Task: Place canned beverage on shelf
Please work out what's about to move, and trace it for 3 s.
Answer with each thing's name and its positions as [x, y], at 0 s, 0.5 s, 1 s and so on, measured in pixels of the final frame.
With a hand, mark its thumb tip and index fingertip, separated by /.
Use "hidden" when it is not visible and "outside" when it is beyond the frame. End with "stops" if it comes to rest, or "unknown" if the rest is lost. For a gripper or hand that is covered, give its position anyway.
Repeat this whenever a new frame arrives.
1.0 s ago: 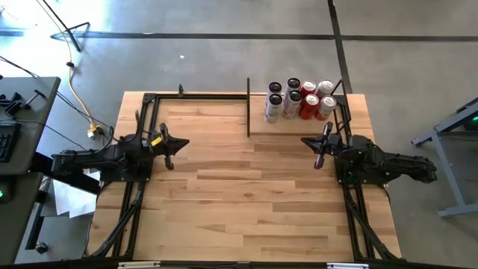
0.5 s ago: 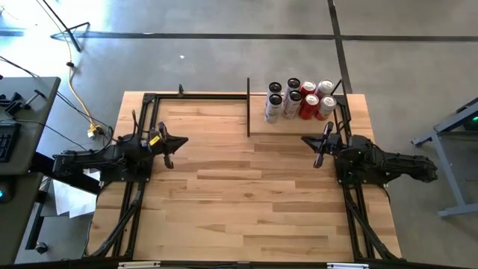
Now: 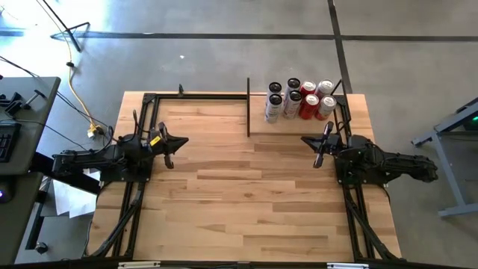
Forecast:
human hand: outside outside outside [0, 201]/[7, 185] [0, 197]/[1, 178] stops

